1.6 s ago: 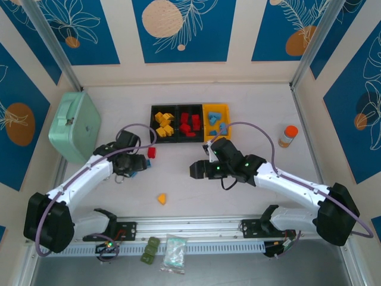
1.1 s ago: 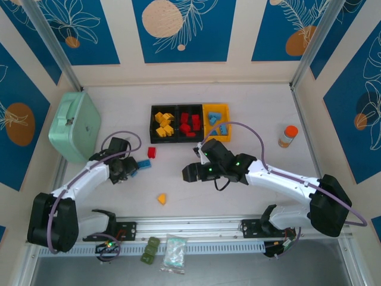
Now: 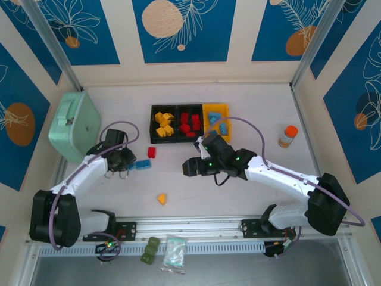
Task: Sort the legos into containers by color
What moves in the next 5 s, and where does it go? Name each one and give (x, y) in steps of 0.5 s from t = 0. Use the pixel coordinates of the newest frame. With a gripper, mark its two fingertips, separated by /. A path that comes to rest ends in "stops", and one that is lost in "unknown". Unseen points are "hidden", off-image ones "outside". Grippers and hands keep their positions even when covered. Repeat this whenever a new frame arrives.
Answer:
small blue lego brick: (130, 166) (156, 154) (181, 142) (203, 132) (207, 133) (211, 133) (214, 133) stops
robot's left gripper: (125, 163)/(131, 159) (138, 151)/(143, 148) (172, 137)/(178, 135) (203, 126)/(209, 125) (209, 124)/(216, 124) (207, 122)/(219, 123) (191, 125)/(204, 128) (149, 149)/(168, 150) (133, 168)/(154, 166) (134, 168)/(151, 167) (137, 166)/(149, 165)
robot's right gripper: (185, 169)/(197, 168) (200, 164)/(212, 164) (223, 164)/(235, 168) (230, 168)/(241, 173) (230, 169)/(242, 174) (230, 169)/(242, 175) (224, 168)/(236, 172) (199, 170)/(212, 170) (186, 170)/(199, 168) stops

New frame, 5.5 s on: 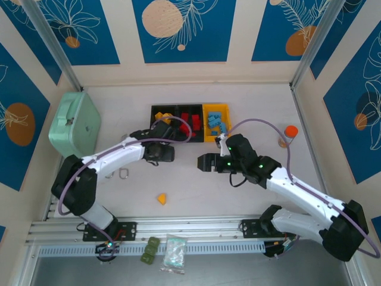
yellow lego brick: (162, 198) (162, 198) (162, 198) (162, 198) (162, 198) (162, 198) (162, 198) (162, 198) (162, 198) (160, 182) hidden
robot's left gripper: (157, 156)/(169, 156) (189, 140)/(201, 143) (207, 127)/(219, 130) (209, 125)/(223, 129) (206, 125)/(221, 129) (182, 141)/(198, 146) (155, 176)/(171, 177) (152, 196)/(168, 196) (158, 199)/(164, 199) (156, 186)/(161, 185) (155, 145)/(160, 145)
robot's right gripper: (199, 162)/(212, 162) (224, 163)/(238, 167) (230, 167)/(243, 173) (234, 170)/(248, 176) (233, 169)/(246, 176) (219, 170)/(232, 172) (200, 176)/(211, 170) (199, 177)/(210, 171) (200, 180)/(211, 174) (200, 179)/(212, 174) (199, 177)/(210, 173)

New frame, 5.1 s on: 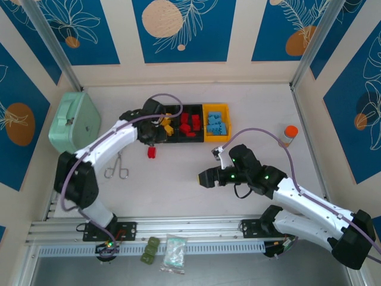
red lego brick: (152, 153) (152, 153) (152, 153) (152, 153) (152, 153) (152, 153) (151, 152) hidden hidden (194, 128) (195, 128)
robot's left gripper: (156, 140)/(161, 139) (164, 120)/(170, 120) (157, 123)/(169, 122) (144, 140)/(157, 139) (141, 151)/(156, 149) (145, 154)/(154, 153) (147, 152)/(152, 151) (164, 141)/(169, 140) (186, 128)/(192, 128) (188, 130)/(199, 130) (171, 131)/(189, 133)
robot's right gripper: (198, 178)/(210, 174) (201, 178)/(213, 174) (200, 179)/(212, 176) (192, 173)/(204, 169) (178, 170)/(191, 165) (183, 175)/(196, 170) (187, 172)/(200, 168) (204, 163)/(218, 163) (212, 167)/(226, 168) (215, 167)/(229, 169) (214, 165)/(229, 168)

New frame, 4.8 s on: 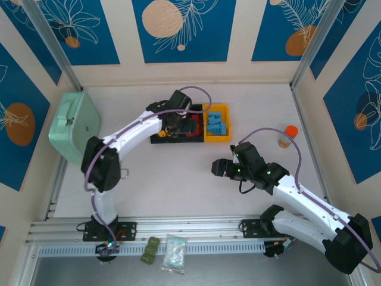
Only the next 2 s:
robot's left gripper: (180, 129)/(194, 130) (149, 137)/(170, 138) (107, 139)/(131, 138) (110, 144)/(131, 145) (108, 136)/(129, 136)
robot's right gripper: (215, 167)/(229, 170) (207, 153)/(226, 155) (222, 128)/(245, 127) (248, 140)/(269, 142) (246, 134)/(266, 135)

